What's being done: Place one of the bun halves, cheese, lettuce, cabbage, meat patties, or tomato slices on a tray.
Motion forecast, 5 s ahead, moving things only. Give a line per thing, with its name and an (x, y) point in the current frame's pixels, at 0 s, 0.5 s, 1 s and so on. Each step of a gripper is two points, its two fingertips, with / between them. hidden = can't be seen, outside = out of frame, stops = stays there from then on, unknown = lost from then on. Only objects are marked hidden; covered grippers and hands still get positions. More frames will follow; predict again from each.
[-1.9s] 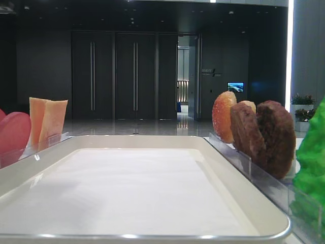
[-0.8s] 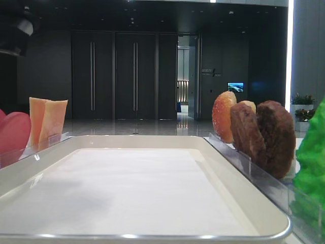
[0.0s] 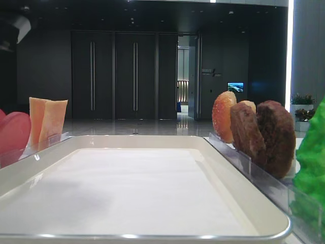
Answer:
toasted bun half: hidden hidden hidden (80, 111) (106, 110) (114, 132) (121, 159) (118, 166) (114, 173) (102, 194) (96, 205)
black robot gripper: outside outside outside (80, 78)/(43, 79) (101, 80)/(69, 90) (106, 100)/(76, 111) (114, 126)/(84, 140) (118, 128)/(79, 151) (123, 130)/(73, 162) (116, 134)/(49, 176) (88, 119)/(18, 154)

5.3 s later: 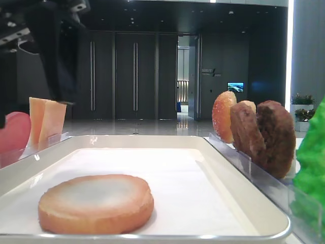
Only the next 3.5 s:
black robot gripper: (65, 103)/(0, 127) (31, 78)/(0, 96) outside outside outside outside outside outside

